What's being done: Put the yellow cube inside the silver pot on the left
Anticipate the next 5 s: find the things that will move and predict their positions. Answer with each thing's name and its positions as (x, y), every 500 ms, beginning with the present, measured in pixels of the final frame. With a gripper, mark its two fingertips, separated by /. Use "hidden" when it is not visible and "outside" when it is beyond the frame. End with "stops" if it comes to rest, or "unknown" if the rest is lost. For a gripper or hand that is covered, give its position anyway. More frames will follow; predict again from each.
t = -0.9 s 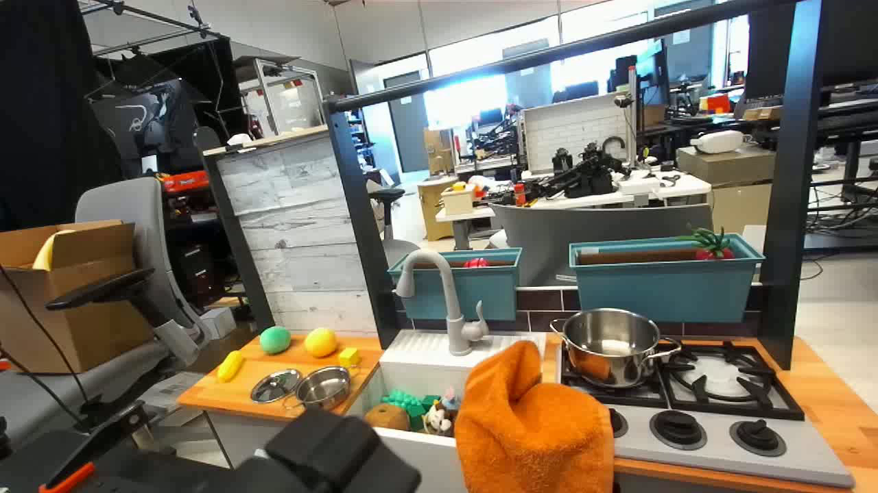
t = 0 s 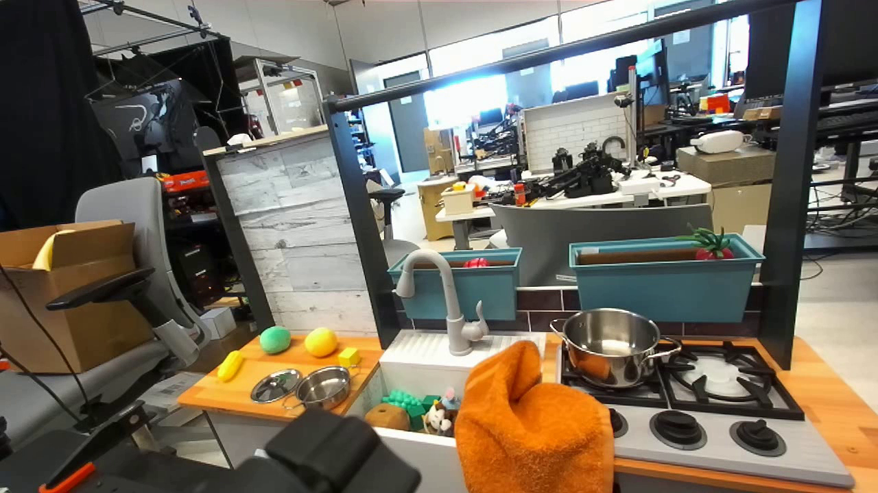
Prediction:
gripper: outside outside outside outside (83, 36)/(38, 60) (156, 34)/(108, 55) (236, 63)/(184, 79) (284, 166)/(235, 173) (317, 253)/(268, 256) (333, 317)/(288, 314) (329, 320)/(290, 311)

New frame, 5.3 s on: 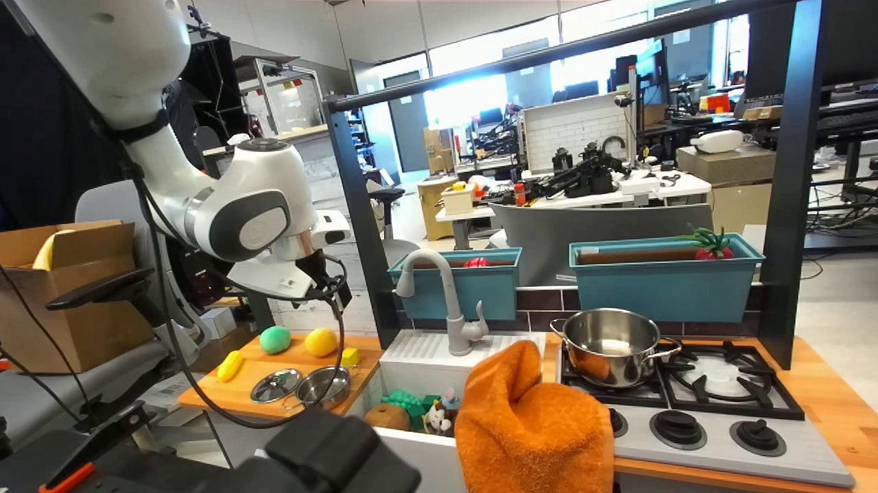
yellow cube: (350, 357) (350, 357) (350, 357) (350, 357) (351, 357) (354, 357) (358, 356) (351, 356) (335, 363) (313, 369) (311, 360)
gripper: (338, 316)/(300, 306) (346, 329)/(309, 321) (364, 339)/(328, 332) (375, 350)/(339, 343) (375, 357)/(339, 352) (371, 360)/(352, 357) (370, 356)/(357, 355) (369, 346)/(356, 344) (349, 362)/(334, 361) (328, 367)/(313, 367) (326, 356)/(311, 356)

